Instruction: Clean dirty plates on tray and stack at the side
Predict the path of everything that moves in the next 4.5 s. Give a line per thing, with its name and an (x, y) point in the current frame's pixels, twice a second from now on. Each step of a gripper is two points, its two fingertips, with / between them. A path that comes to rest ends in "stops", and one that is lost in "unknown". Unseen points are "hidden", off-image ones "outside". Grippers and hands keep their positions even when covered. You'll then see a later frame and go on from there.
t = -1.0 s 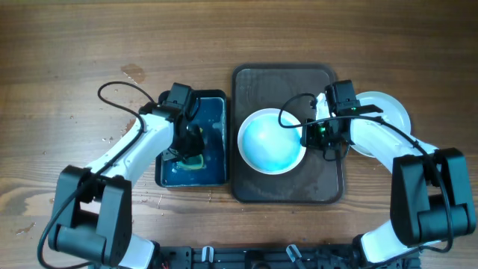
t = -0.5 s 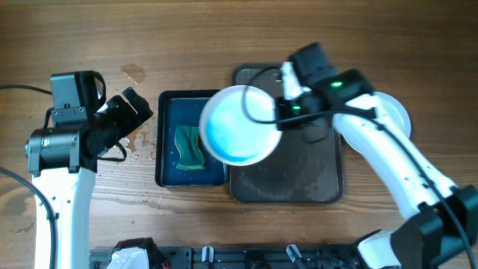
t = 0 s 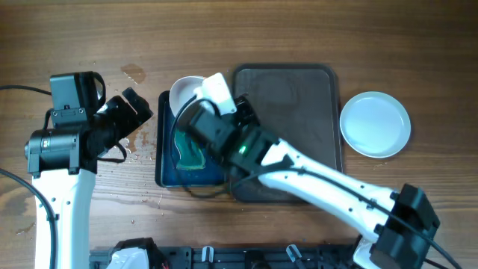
white plate: (196, 105) (203, 110) (207, 108) (266, 78) (349, 88) (374, 124) stops
robot's left gripper: (113, 129)/(145, 104) (113, 129)/(145, 104) (113, 129)/(145, 104) (113, 129)/(145, 104) (113, 129)/(145, 104) (113, 129)/(145, 104) (113, 129)/(145, 104) (113, 129)/(145, 104) (113, 129)/(145, 104) (119, 138)/(154, 130)
robot's right gripper: (233, 98)/(233, 98) (222, 104)/(222, 104) (221, 103)/(221, 103) (265, 81)/(265, 81) (404, 143)/(407, 147) (318, 175)/(346, 154) (312, 186)/(345, 144) (303, 162)/(338, 136) stops

